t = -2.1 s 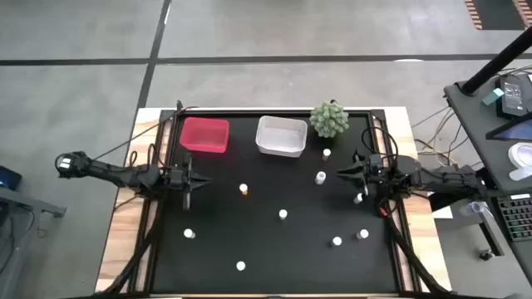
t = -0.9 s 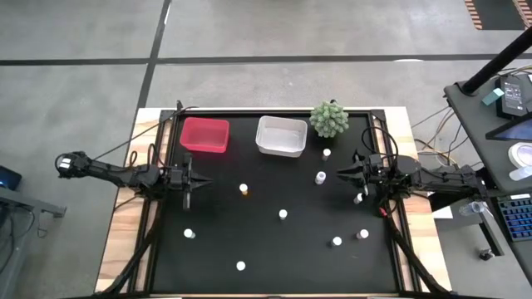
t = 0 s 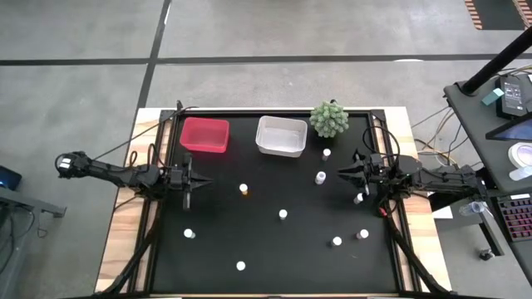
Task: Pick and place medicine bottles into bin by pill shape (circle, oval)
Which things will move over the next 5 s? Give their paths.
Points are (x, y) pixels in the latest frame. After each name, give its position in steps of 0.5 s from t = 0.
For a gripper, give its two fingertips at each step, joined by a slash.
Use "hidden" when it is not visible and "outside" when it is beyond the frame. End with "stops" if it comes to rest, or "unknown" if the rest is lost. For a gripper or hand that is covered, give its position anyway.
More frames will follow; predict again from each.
left gripper: (214, 179)/(214, 181) (214, 179)/(214, 181) (203, 167)/(203, 169) (205, 160)/(205, 162) (223, 164)/(223, 168) (239, 172)/(238, 181) (244, 179)/(242, 192) (246, 184)/(243, 196) (245, 186)/(244, 194) (232, 166)/(233, 172) (217, 141)/(219, 146)
right gripper: (338, 174)/(338, 170) (338, 174)/(338, 170) (339, 168)/(339, 164) (342, 159)/(343, 155) (348, 152)/(349, 148) stops

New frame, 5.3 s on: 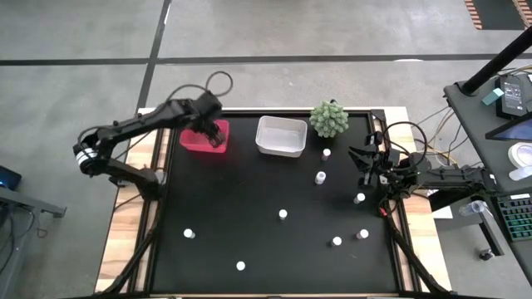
left gripper: (207, 125)/(211, 130) (201, 124)/(206, 129) (199, 125)/(205, 129) (199, 125)/(205, 130) (196, 122)/(205, 130) (201, 127)/(210, 139) (222, 136)/(226, 148) (233, 140)/(234, 152) (232, 142)/(233, 154) (230, 144)/(231, 155) (224, 141)/(225, 154)
right gripper: (348, 151)/(349, 147) (348, 151)/(349, 147) (348, 151)/(349, 147) (348, 151)/(349, 147) (348, 151)/(349, 147) (348, 151)/(349, 147) (342, 150)/(343, 146) (332, 155)/(332, 148) (322, 164)/(321, 154) (314, 173)/(312, 160) (313, 176)/(312, 162)

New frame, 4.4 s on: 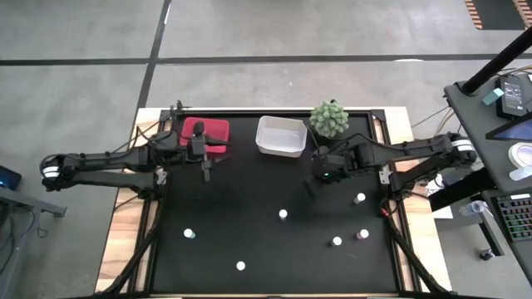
right gripper: (314, 172)/(312, 159) (313, 175)/(311, 161) (317, 179)/(314, 166) (321, 184)/(317, 172) (321, 182)/(317, 174) (321, 180)/(318, 173) (305, 164)/(304, 157) (283, 139)/(285, 132) (274, 131)/(278, 124) stops

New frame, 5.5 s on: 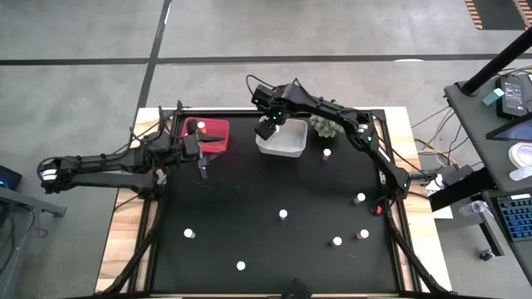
left gripper: (226, 138)/(227, 152) (227, 146)/(227, 160) (228, 154)/(227, 168) (229, 160)/(228, 173) (234, 164)/(233, 176) (244, 168)/(244, 179) (250, 164)/(251, 176) (251, 156)/(251, 168) stops
right gripper: (272, 132)/(279, 120) (273, 161)/(276, 150) (274, 190)/(273, 179) (280, 206)/(277, 194) (293, 199)/(290, 187) (298, 184)/(299, 170) (298, 170)/(302, 155) (294, 177)/(297, 162) (291, 201)/(288, 188) (288, 213)/(284, 202) (286, 217)/(282, 207)

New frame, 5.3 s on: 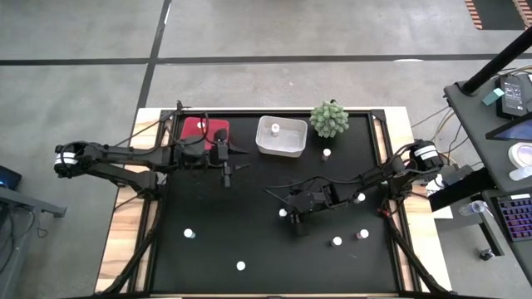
small clear bottle with white cap: (283, 214) (283, 213) (279, 203) hidden hidden hidden hidden hidden hidden (284, 132) (284, 132)
left gripper: (251, 152)/(252, 165) (251, 152)/(252, 165) (249, 151)/(249, 164) (246, 150)/(247, 164) (243, 149)/(244, 164) (241, 149)/(242, 164) (241, 149)/(242, 164) (241, 149)/(242, 164) (242, 151)/(243, 166) (246, 158)/(246, 170) (244, 183)/(243, 193)
right gripper: (284, 219)/(280, 211) (284, 218)/(281, 211) (281, 207)/(278, 200) (282, 181)/(280, 174) (283, 155)/(283, 149) (284, 135)/(285, 128) (284, 137)/(285, 129) (283, 138)/(286, 126) (282, 143)/(285, 131) (279, 159)/(282, 147) (283, 162)/(286, 150)

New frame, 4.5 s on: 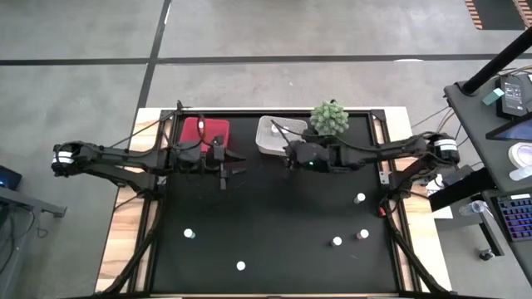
small clear bottle with white cap: (190, 234) (190, 234) (190, 234) hidden hidden hidden hidden hidden (212, 194) (211, 144) (208, 125)
left gripper: (246, 158)/(246, 170) (244, 183)/(243, 193) (234, 218)/(225, 228) (204, 230)/(194, 239) (195, 229)/(185, 238) (195, 230)/(186, 238) (193, 232)/(187, 237) (202, 222)/(197, 227) (213, 191)/(211, 197) (209, 141)/(213, 147) (205, 123)/(210, 128)
right gripper: (279, 159)/(282, 147) (283, 162)/(286, 150) (289, 164)/(292, 152) (289, 164)/(291, 152) (289, 164)/(291, 151) (289, 164)/(291, 151) (289, 164)/(291, 151) (291, 164)/(292, 152) (293, 165)/(293, 152) (294, 154)/(296, 143) (297, 142)/(300, 132)

